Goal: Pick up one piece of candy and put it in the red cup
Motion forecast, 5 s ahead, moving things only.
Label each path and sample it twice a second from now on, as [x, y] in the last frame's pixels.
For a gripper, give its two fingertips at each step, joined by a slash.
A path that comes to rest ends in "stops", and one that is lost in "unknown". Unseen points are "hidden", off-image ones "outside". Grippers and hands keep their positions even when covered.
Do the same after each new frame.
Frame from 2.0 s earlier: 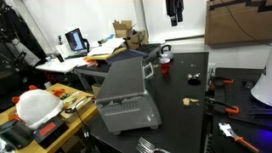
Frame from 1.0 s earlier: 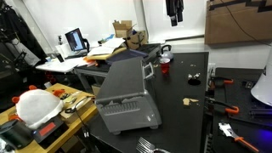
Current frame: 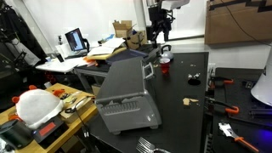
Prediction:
gripper: [165, 41]/[155, 48] [162, 45]/[151, 51] [165, 49]/[154, 55] [171, 49]/[161, 56] [176, 48]/[166, 55] [178, 47]/[168, 56] [180, 45]/[171, 54] [181, 43]/[173, 52] [182, 41]/[175, 51] [189, 48]/[180, 58] [195, 58]/[185, 66]

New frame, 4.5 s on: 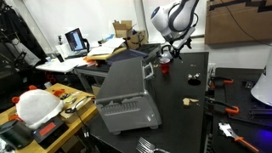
gripper: [189, 49]/[180, 59] [196, 59]/[185, 66] [195, 62]/[183, 68] [194, 63]/[182, 69] [196, 65]/[184, 70] [194, 68]/[181, 73] [198, 73]/[185, 77] [198, 76]/[184, 78] [196, 76]/[182, 78] [195, 75]/[181, 77] [192, 76]/[184, 77]

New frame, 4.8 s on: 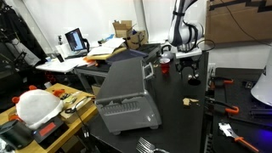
small wrapped candy: [190, 76] [187, 77] [183, 74] [179, 71] [170, 63] [161, 55] [157, 47] [160, 49] [162, 50] [162, 55] hidden
gripper: [194, 75]/[182, 77] [189, 76]/[185, 77] [187, 76]/[187, 76] [180, 71]/[180, 71] [170, 62]/[169, 62] [159, 54]/[159, 54] [157, 46]/[157, 46] [160, 42]/[160, 42] [163, 47]/[163, 47] [165, 51]/[165, 51] [167, 50]/[160, 53]

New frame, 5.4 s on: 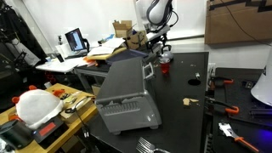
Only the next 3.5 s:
gripper: [164, 47]/[153, 52] [159, 43]/[148, 49] [158, 37]/[148, 44] [159, 34]/[149, 41] [160, 30]/[151, 37] [162, 27]/[154, 33] [163, 23]/[157, 27] [161, 20]/[155, 24]

